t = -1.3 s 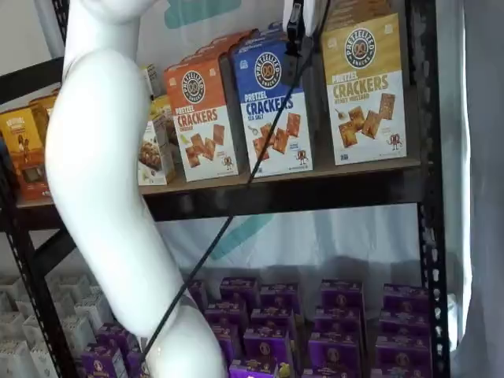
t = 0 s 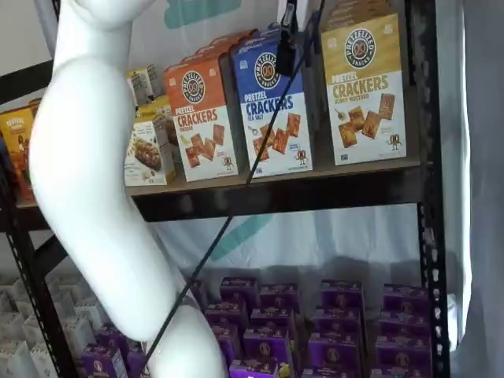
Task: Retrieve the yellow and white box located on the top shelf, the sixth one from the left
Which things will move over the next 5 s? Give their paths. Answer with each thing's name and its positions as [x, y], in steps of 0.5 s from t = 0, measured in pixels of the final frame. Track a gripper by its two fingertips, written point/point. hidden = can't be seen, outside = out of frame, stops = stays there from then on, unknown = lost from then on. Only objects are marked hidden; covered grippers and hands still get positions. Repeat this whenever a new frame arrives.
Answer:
gripper: [284, 71]/[296, 42] [290, 55]/[304, 21] [311, 51]/[321, 13] [320, 45]/[328, 6] [327, 49]/[332, 15] [334, 49]/[338, 18] [336, 49]/[340, 25] [338, 54]/[341, 30] [339, 52]/[341, 32] [339, 51]/[341, 33] [337, 46]/[339, 29]

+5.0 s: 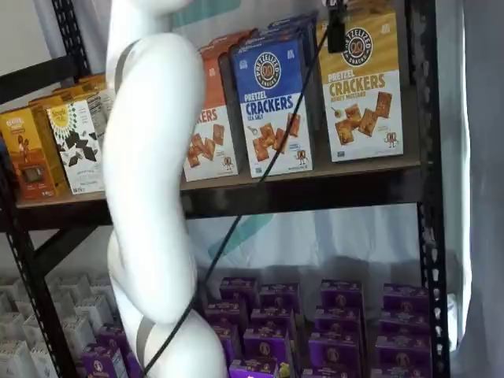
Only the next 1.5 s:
yellow and white pretzel cracker box: [361, 88] [344, 104] [327, 119] [310, 135]
gripper: [337, 46]/[339, 29] [325, 49]/[328, 33] [309, 64]/[314, 48] [284, 83]/[291, 67]

